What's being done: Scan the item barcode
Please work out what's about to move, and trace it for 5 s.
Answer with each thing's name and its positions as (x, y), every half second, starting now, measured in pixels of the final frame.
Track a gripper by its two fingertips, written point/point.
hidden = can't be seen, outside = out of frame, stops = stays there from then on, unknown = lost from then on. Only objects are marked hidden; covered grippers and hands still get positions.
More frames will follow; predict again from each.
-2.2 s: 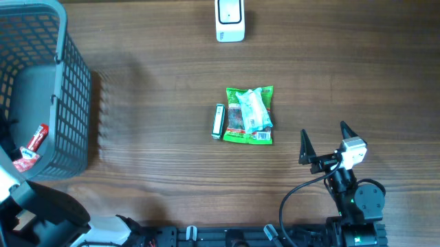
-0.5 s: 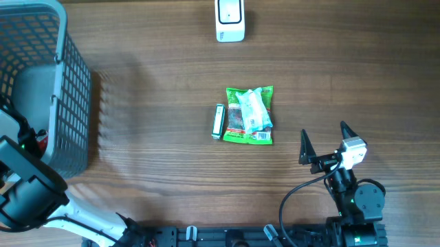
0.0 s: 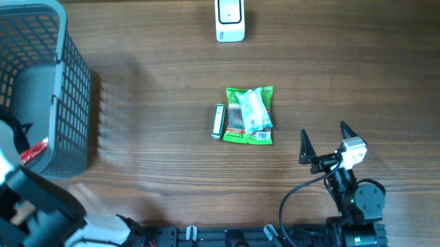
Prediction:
robot's left gripper: (14, 147)/(10, 138) outside (75, 61)/(81, 53) (174, 111)/(184, 108) (165, 100)/(199, 90) (36, 76)/(63, 40) outside (32, 141)/(33, 122) (44, 146)/(44, 129) (45, 138)/(45, 138) (38, 118)/(38, 118)

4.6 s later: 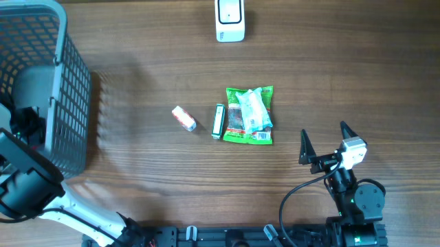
red stick sachet: hidden hidden (55, 111) (55, 111) (55, 112) (55, 113) (53, 116) (27, 81) (160, 113) (167, 119) (176, 119)
robot's left gripper: (47, 134)/(47, 134) (30, 109)/(30, 109) (5, 90)/(3, 70) (37, 111)/(39, 86) (52, 122)/(57, 97) (53, 121)/(58, 106) (51, 115)/(51, 115) (8, 62)/(8, 62) (159, 105)/(159, 105) (165, 119)/(165, 119) (178, 118)/(178, 118)

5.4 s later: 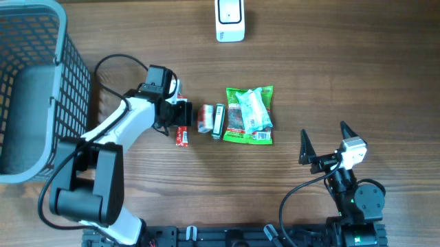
light teal packet: (254, 110) (254, 110) (254, 110) (254, 110) (254, 110) (254, 110) (254, 110) (254, 110) (254, 110) (253, 111) (263, 94)
robot's left gripper: (170, 120)/(193, 118) (168, 99)/(168, 99) (135, 87)/(138, 86) (119, 90)/(154, 80) stops
robot's right gripper: (303, 131)/(339, 122) (303, 131)/(339, 122) (303, 131)/(339, 122) (301, 133)/(337, 124) (315, 104)/(358, 96) (273, 92)/(281, 91) (214, 114)/(229, 111) (243, 98)/(258, 95) (257, 96)/(269, 93) (253, 109)/(259, 108) (265, 89)/(265, 89)

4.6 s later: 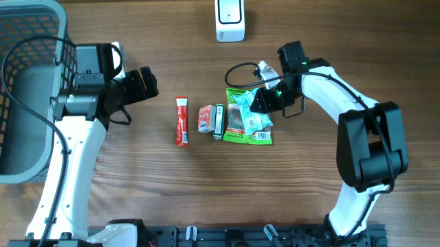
light teal packet: (253, 111) (265, 90) (287, 67) (281, 76) (267, 93) (278, 83) hidden hidden hidden hidden hidden
robot's right gripper: (253, 109)/(256, 108) (268, 88)/(268, 88) (290, 70)/(291, 70) (272, 46)/(273, 46) (268, 93)/(269, 93) (276, 88)/(277, 88) (292, 24)/(293, 24) outside outside outside outside

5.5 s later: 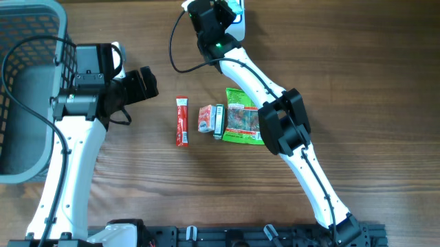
light teal packet: (230, 5) hidden hidden (234, 2) (248, 2) (280, 13) (325, 88) (335, 107) stops
robot's right gripper: (223, 6)/(224, 5) outside outside outside outside (296, 29)/(298, 28) (334, 86)/(335, 86) (320, 86)/(351, 88) (257, 78)/(273, 78) (210, 106)/(219, 105) (205, 118)/(215, 117)

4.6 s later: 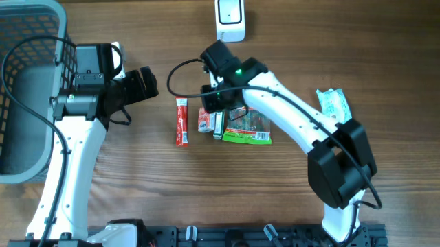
small red and white pack: (207, 119) (201, 120) (191, 120) (186, 119) stops
green snack bag: (248, 115) (248, 115) (248, 115) (248, 115) (248, 115) (248, 115) (248, 115) (248, 115) (249, 115) (249, 115) (255, 106)
robot's left gripper: (119, 90)/(154, 80) (119, 90)/(154, 80) (119, 90)/(154, 80) (119, 90)/(154, 80) (119, 90)/(154, 80) (162, 75)/(188, 67) (244, 101)/(244, 101) (237, 106)/(237, 106) (236, 108)/(236, 108) (236, 108)/(236, 108) (234, 80)/(234, 80)
robot's right gripper: (206, 107)/(215, 106) (200, 117)/(211, 117) (198, 108)/(212, 107) (245, 93)/(264, 94) (255, 100)/(273, 101) (264, 98)/(283, 100) (273, 95)/(290, 99) (269, 105)/(284, 109) (251, 108)/(262, 111) (251, 110)/(252, 111) (256, 106)/(257, 106)

